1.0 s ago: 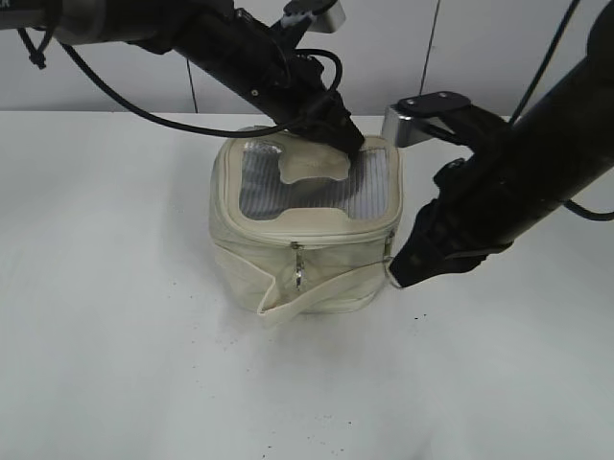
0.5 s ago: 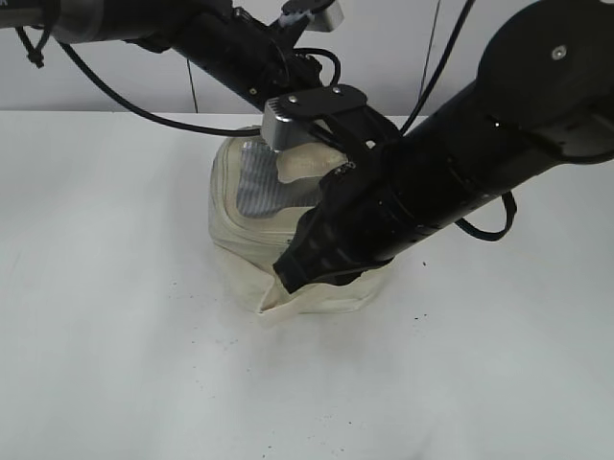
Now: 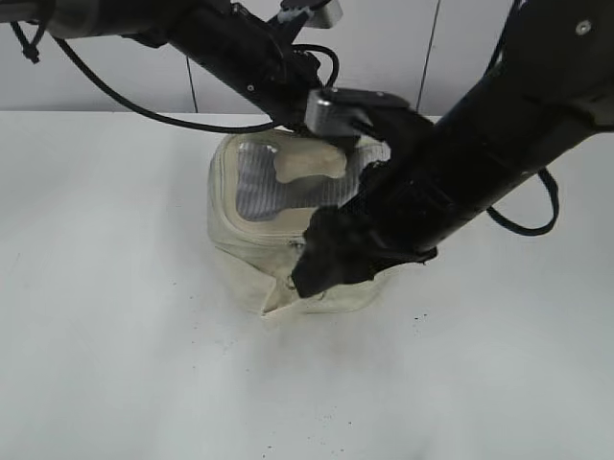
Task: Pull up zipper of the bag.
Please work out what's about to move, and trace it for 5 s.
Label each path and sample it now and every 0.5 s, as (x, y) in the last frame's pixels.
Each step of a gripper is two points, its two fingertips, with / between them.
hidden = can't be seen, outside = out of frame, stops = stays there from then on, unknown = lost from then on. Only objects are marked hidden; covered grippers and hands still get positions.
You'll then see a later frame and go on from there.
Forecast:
robot's left gripper: (367, 146)/(370, 148) (300, 72)/(318, 78) outside outside stops
robot's right gripper: (276, 267)/(315, 261) (437, 171)/(500, 176) (607, 211)/outside outside outside stops

